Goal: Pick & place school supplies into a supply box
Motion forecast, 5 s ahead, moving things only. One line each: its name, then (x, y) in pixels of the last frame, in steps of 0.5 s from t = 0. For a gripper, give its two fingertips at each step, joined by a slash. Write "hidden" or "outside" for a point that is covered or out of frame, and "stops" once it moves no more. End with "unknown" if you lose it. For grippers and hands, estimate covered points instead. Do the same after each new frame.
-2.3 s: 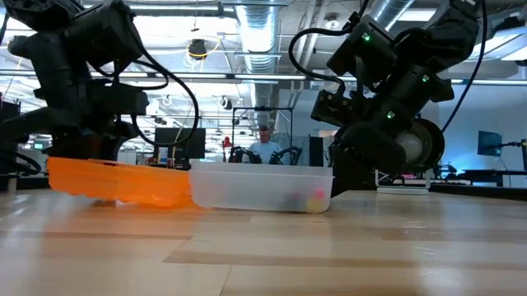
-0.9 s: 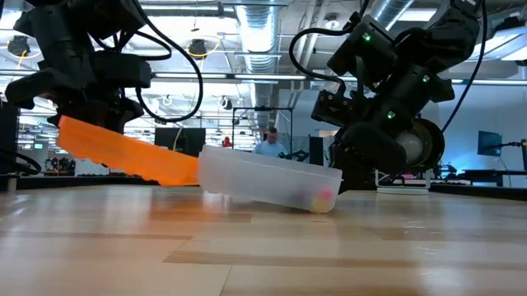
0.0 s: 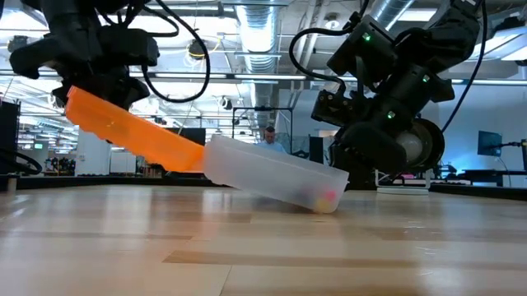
translucent supply box with orange lid: (208, 155) (212, 161) (224, 156) (241, 151) (259, 151) (270, 159) (275, 172) stops
robot's left gripper: (131, 141)/(121, 140) (130, 148)/(120, 147) (158, 117)/(149, 115) (178, 119)/(168, 118) (219, 109)/(212, 108) (228, 129)/(222, 130) (235, 123)/(229, 124) (227, 27)/(216, 22) outside outside outside
robot's right gripper: (331, 222)/(329, 219) (336, 218)/(334, 217) (336, 218)/(334, 217) (335, 218)/(333, 216) (335, 218)/(333, 216) (335, 217)/(333, 215) (377, 189)/(374, 187) (379, 95)/(376, 94) outside/(394, 2) outside outside

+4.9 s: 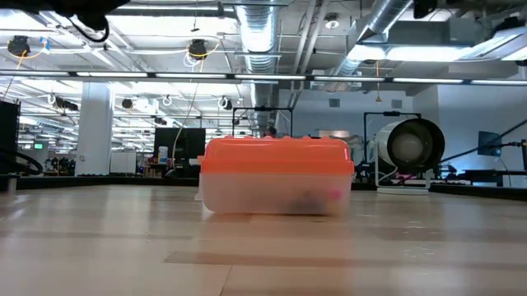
robot's left gripper: outside outside (140, 31)/(136, 26) (142, 49)/(139, 46) (145, 68)/(141, 65) (139, 66)/(132, 61) (140, 73)/(135, 70) stops
robot's right gripper: outside (399, 4)/(394, 9) (400, 34)/(396, 37) (418, 49)/(413, 53) (421, 52)/(416, 55) (421, 56)/(415, 59) (418, 67)/(413, 70) (414, 72)/(410, 74) stops

